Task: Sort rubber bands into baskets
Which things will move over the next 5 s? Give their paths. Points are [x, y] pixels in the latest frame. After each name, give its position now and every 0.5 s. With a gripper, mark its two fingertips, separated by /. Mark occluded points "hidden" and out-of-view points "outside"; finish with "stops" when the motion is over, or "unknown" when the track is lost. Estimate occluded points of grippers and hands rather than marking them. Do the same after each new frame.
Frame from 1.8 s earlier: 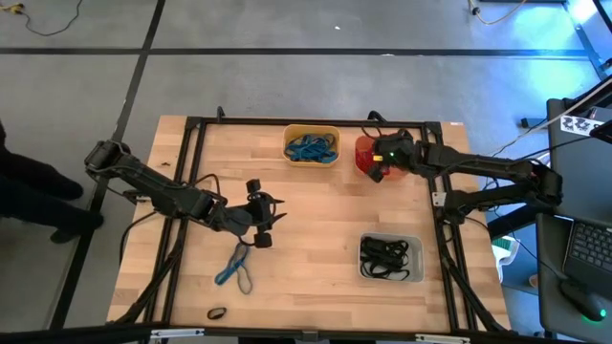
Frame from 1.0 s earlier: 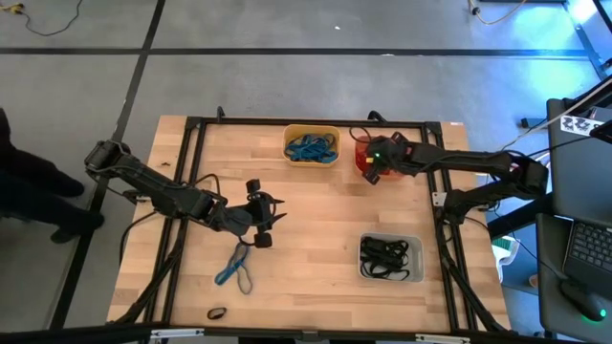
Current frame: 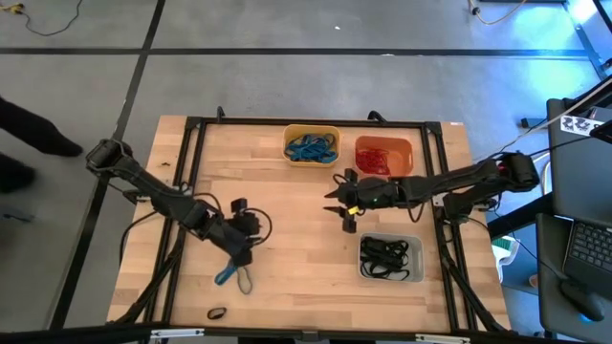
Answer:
wide blue rubber band: [230, 267] [230, 267] [230, 267] [230, 267] [231, 264] [235, 257] [259, 247] [279, 240] [284, 240] [289, 241] [292, 242]
grey-blue rubber band: [242, 270] [242, 270] [242, 270] [242, 270] [243, 269] [244, 268] [258, 260] [277, 244] [291, 228] [296, 231] [299, 235]
robot's left gripper: [263, 228]/[263, 238] [248, 232]/[249, 242] [247, 235]/[246, 245] [243, 235]/[243, 244] [248, 237]/[247, 242] [253, 236]/[253, 236] [268, 225]/[268, 226] [290, 222]/[290, 223] [300, 220]/[300, 221] stops
robot's right gripper: [324, 207]/[325, 197] [323, 209]/[323, 199] [323, 209]/[324, 199] [323, 209]/[324, 199] [323, 209]/[323, 199] [323, 209]/[324, 199] [322, 215]/[323, 200] [319, 224]/[317, 205] [312, 232]/[308, 211] [308, 231]/[306, 212] [306, 233]/[304, 227]

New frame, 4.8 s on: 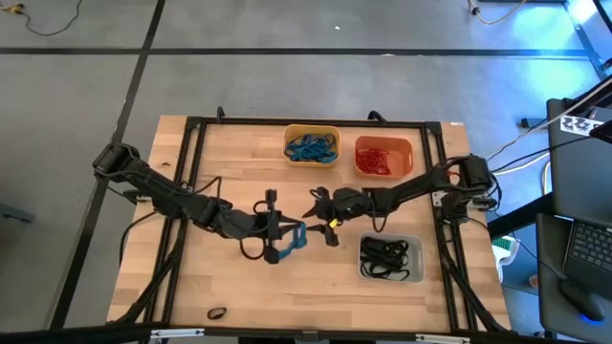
robot's right gripper: [304, 229]/[303, 217] [297, 224]/[297, 223] [301, 228]/[301, 228] [301, 227]/[301, 227] [296, 237]/[296, 237] [303, 230]/[303, 229] [300, 233]/[300, 233] [300, 238]/[300, 237] [312, 223]/[312, 221] [305, 240]/[301, 220] [302, 245]/[296, 223]

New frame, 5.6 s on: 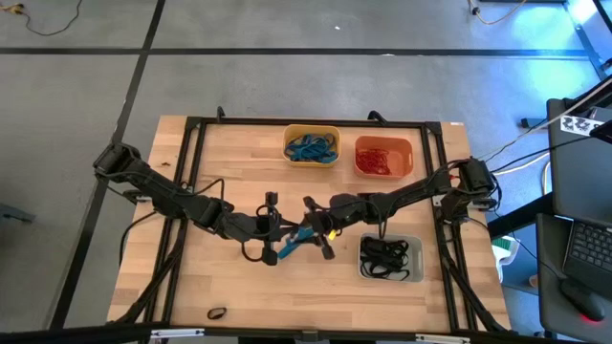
grey-blue rubber band: [299, 234] [304, 227] [318, 200] [325, 177] [322, 158] [320, 140] [317, 138] [313, 137] [313, 142] stops
robot's left gripper: [301, 226]/[301, 227] [302, 219]/[302, 228] [282, 220]/[282, 233] [277, 217]/[277, 228] [278, 211]/[279, 223] stops
robot's right gripper: [293, 243]/[290, 234] [292, 237]/[292, 236] [313, 208]/[313, 208] [319, 174]/[319, 173] [316, 147]/[316, 147] [315, 139]/[316, 137] [314, 145]/[320, 138] [313, 137]/[320, 130] [318, 143]/[324, 135] [315, 146]/[320, 138] [303, 194]/[304, 184]

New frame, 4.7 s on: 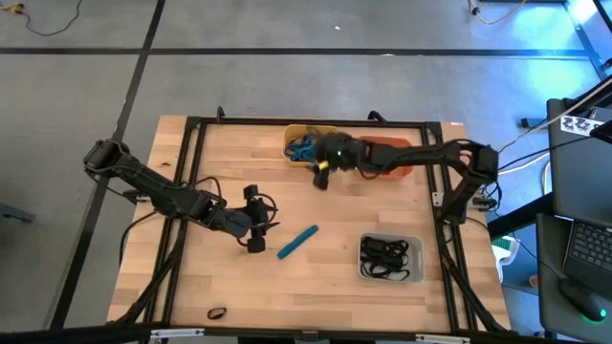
wide blue rubber band: [297, 242] [297, 242] [297, 242] [297, 242] [297, 242] [296, 242] [296, 241] [297, 238] [300, 226] [304, 183] [306, 149]
robot's right gripper: [305, 165]/[308, 155] [303, 209]/[303, 198] [307, 243]/[303, 224] [304, 253]/[300, 235] [303, 253]/[299, 235] [301, 249]/[298, 232] [301, 240]/[300, 235] [301, 234]/[301, 233] [304, 222]/[304, 222] [309, 189]/[309, 188] [313, 141]/[314, 140]

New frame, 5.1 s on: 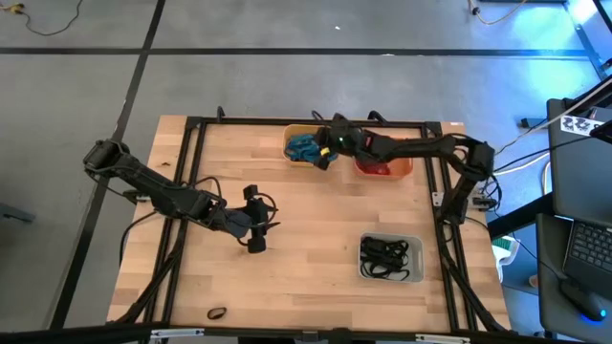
small black rubber band: [217, 313] [217, 313] [217, 313] [217, 313] hidden hidden hidden hidden [268, 289] [286, 283] [292, 280]
robot's left gripper: [278, 211]/[280, 223] [278, 211]/[280, 223] [278, 220]/[278, 232] [258, 257]/[256, 269] [238, 286]/[235, 299] [220, 298]/[220, 310] [218, 304]/[218, 311] [237, 301]/[237, 301] [271, 285]/[271, 286] [290, 280]/[290, 281] [296, 275]/[296, 275]
robot's right gripper: [312, 138]/[313, 138] [313, 139]/[316, 134] [315, 160]/[318, 149] [318, 208]/[318, 196] [323, 225]/[323, 212] [322, 226]/[323, 213] [314, 225]/[315, 213] [317, 242]/[317, 229] [313, 276]/[310, 262] [299, 292]/[292, 274] [292, 290]/[286, 272]

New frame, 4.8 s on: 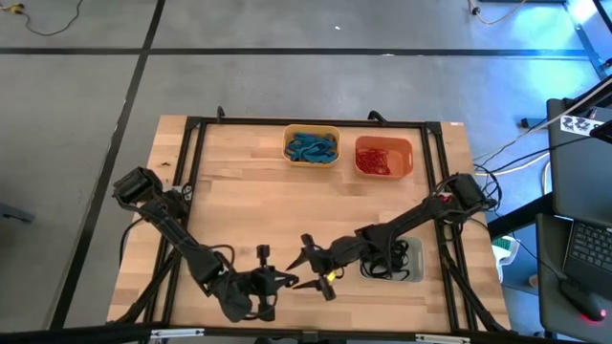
small black rubber band: [292, 281] [292, 280] [292, 279] [310, 269] hidden hidden hidden hidden [381, 256] stops
robot's left gripper: [295, 277]/[295, 277] [297, 275]/[297, 275] [296, 276]/[296, 284] [269, 282]/[268, 292] [268, 280]/[268, 290] [269, 278]/[269, 288] [271, 277]/[271, 287] [289, 258]/[289, 267] [283, 219]/[283, 229] [257, 193]/[258, 200] [252, 197]/[252, 197]
robot's right gripper: [293, 288]/[287, 271] [290, 283]/[288, 275] [290, 281]/[290, 280] [299, 271]/[299, 271] [347, 259]/[347, 259] [376, 251]/[376, 250] [380, 259]/[382, 247] [366, 248]/[368, 233] [356, 226]/[358, 211] [352, 213]/[352, 205] [356, 206]/[356, 204]

